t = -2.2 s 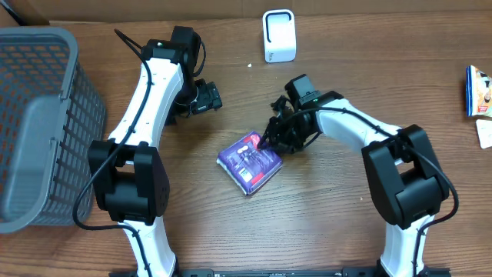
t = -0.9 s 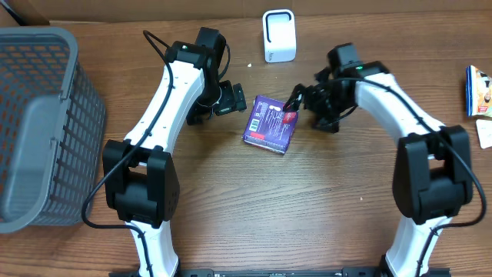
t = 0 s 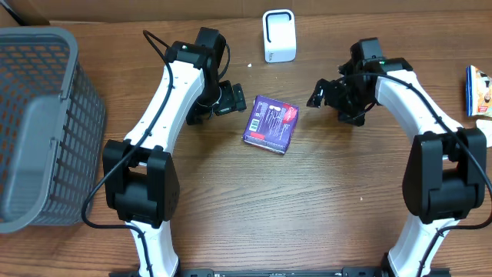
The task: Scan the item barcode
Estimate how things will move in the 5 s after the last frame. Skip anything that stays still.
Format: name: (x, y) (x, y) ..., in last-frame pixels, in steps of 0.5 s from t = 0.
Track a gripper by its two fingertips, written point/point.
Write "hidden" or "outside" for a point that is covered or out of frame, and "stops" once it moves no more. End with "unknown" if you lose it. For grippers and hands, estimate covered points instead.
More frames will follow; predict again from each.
purple and pink liner pack: (271, 124) (271, 124) (270, 125) (268, 128) (264, 132) (261, 136) (260, 137) (261, 140) (285, 126) (325, 130) (344, 133)
robot's left gripper: (203, 121)/(238, 110) (201, 120)/(236, 110) (205, 126)/(239, 115) (209, 126)/(234, 118) (205, 132)/(237, 123) (215, 147)/(226, 143) (223, 152)/(226, 151) (224, 154)/(230, 151) (222, 159)/(230, 156) (222, 147)/(234, 143) (225, 146)/(237, 142)
robot's right gripper: (309, 105)/(338, 118) (311, 78)/(327, 85) (288, 99)/(292, 100) (286, 124)/(288, 125) (283, 118)/(294, 124) (269, 127)/(285, 130) (270, 126)/(288, 130) (273, 133)/(277, 135) (302, 115)/(302, 115) (346, 121)/(346, 121) (354, 117)/(354, 117)

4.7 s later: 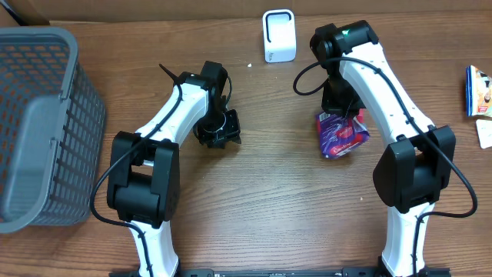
purple and pink liner pack: (341, 133) (335, 136) (313, 143) (301, 148) (293, 150) (288, 152) (288, 151) (287, 151) (286, 127) (285, 87) (277, 18)
robot's left gripper: (225, 146)/(236, 142) (225, 146)/(237, 142) (225, 146)/(238, 141) (224, 146)/(239, 142) (223, 147)/(240, 141) (222, 147)/(241, 141) (221, 147)/(242, 141) (221, 147)/(242, 141) (221, 147)/(242, 141) (216, 147)/(248, 138) (218, 141)/(250, 132)
robot's right gripper: (352, 118)/(352, 118) (348, 117)/(348, 117) (314, 130)/(314, 130) (265, 149)/(286, 146) (282, 114)/(317, 113) (294, 115)/(317, 112) (293, 139)/(311, 135) (293, 140)/(305, 137) (294, 134)/(295, 134) (300, 77)/(301, 77) (298, 15)/(299, 16)

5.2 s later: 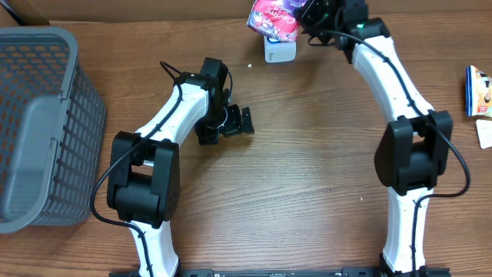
purple and pink liner pack: (275, 17) (271, 20) (314, 17) (451, 31) (490, 63) hidden (490, 83) stops
robot's right gripper: (297, 17)/(297, 17) (292, 22)/(292, 23) (342, 17)/(342, 18) outside outside outside outside outside (452, 121)/outside (426, 148)/(464, 182) (425, 140)/(464, 173)

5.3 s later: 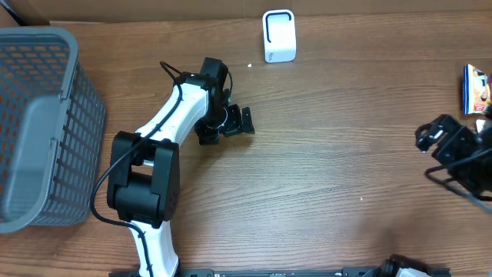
robot's right gripper: (415, 131)/(451, 159) (365, 156)/(405, 155) (365, 163)/(405, 161) (357, 160)/(395, 157) (360, 158)/(399, 154) (360, 159)/(399, 154) (363, 157)/(403, 155) (362, 158)/(403, 154) stops

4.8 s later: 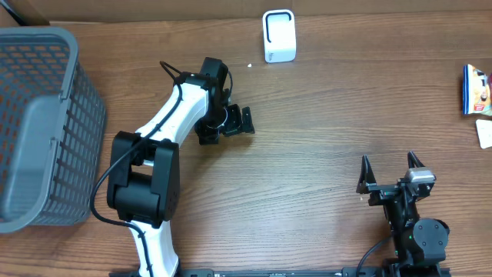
robot's left gripper: (218, 141)/(250, 131) (218, 141)/(250, 131) (218, 141)/(250, 131) (218, 121)/(252, 117) (202, 145)/(238, 157) (197, 163)/(232, 177) (184, 158)/(221, 172) (178, 159)/(215, 173) (171, 158)/(209, 170) (170, 158)/(208, 170) (165, 158)/(204, 168)

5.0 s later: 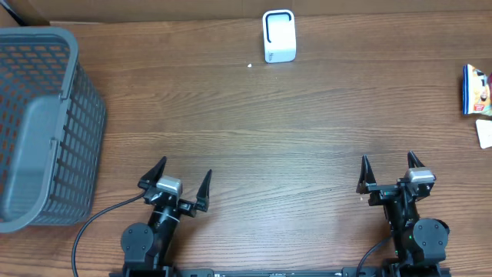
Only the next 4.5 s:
robot's left gripper: (165, 158)/(204, 168) (154, 160)/(193, 163) (152, 161)/(192, 163) (152, 161)/(192, 163) (151, 161)/(191, 163) (144, 163)/(184, 161) (140, 164)/(180, 161) stops

